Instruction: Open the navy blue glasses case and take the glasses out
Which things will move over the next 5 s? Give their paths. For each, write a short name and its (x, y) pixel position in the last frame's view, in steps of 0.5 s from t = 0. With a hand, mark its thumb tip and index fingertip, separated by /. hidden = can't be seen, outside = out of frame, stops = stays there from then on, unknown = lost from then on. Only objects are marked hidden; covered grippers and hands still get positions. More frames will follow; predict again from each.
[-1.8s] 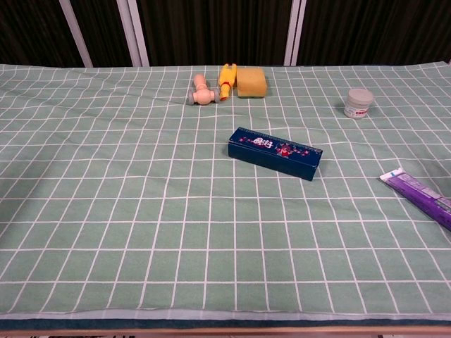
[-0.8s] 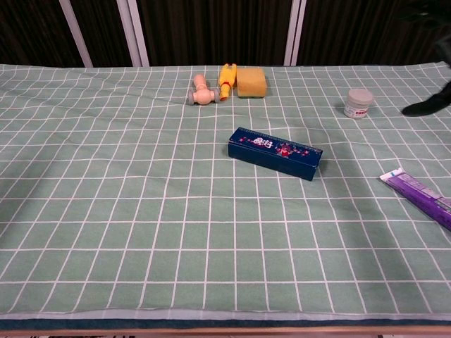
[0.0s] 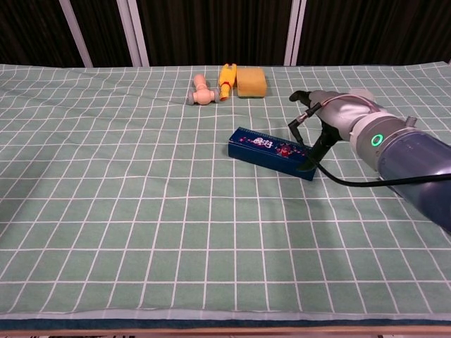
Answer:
five-fingered robot hand: (299, 168)/(290, 99) (303, 165)/(296, 97) (302, 163)/(295, 97) (281, 161)/(270, 110) (269, 163)/(253, 128) (266, 165)/(248, 135) (264, 167)/(246, 139) (264, 169)/(248, 140) (265, 165)/(249, 139) (267, 146)/(251, 120) (265, 124)/(247, 86)

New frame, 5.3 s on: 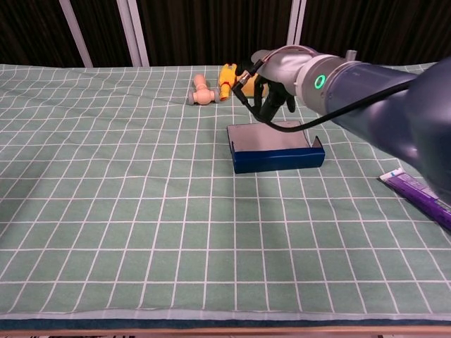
navy blue glasses case: (274, 147) (274, 147) (270, 149) (260, 161) (263, 177) (290, 185) (312, 191) (315, 190) (314, 192) (307, 203) (304, 221)
wire-frame glasses: hidden hidden hidden hidden (283, 177) (308, 178) (326, 177) (328, 176) (327, 177) (318, 185) (309, 197)
five-fingered robot hand: (259, 119)/(238, 73) (280, 170)/(259, 138) (267, 183)/(250, 154) (271, 194)/(255, 166) (298, 202)/(282, 180) (340, 203)/(323, 185) (357, 190)/(340, 170) (337, 169)/(321, 144) (339, 174)/(329, 148) (324, 186)/(312, 162) (317, 192)/(306, 175)

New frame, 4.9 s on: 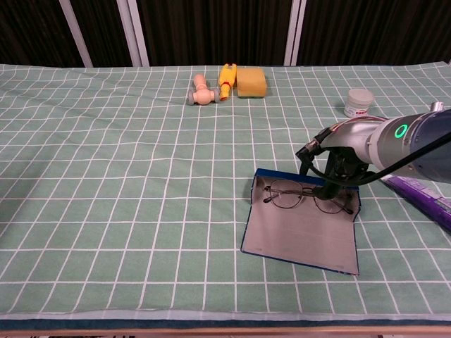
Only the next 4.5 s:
navy blue glasses case: (304, 220) (305, 225) (303, 227) (294, 219) (273, 195) (263, 174) (262, 165) (252, 144) (253, 140) (254, 140)
wire-frame glasses: (308, 196) (311, 199) (310, 202) (302, 193) (282, 171) (268, 156) (266, 177) (266, 196) stops
five-fingered robot hand: (314, 192)/(302, 174) (326, 194)/(319, 181) (324, 196)/(318, 183) (316, 187)/(311, 175) (297, 166)/(293, 153) (283, 149)/(277, 132) (278, 139)/(271, 120) (265, 114)/(261, 98) (266, 113)/(261, 68) (301, 109)/(296, 47)

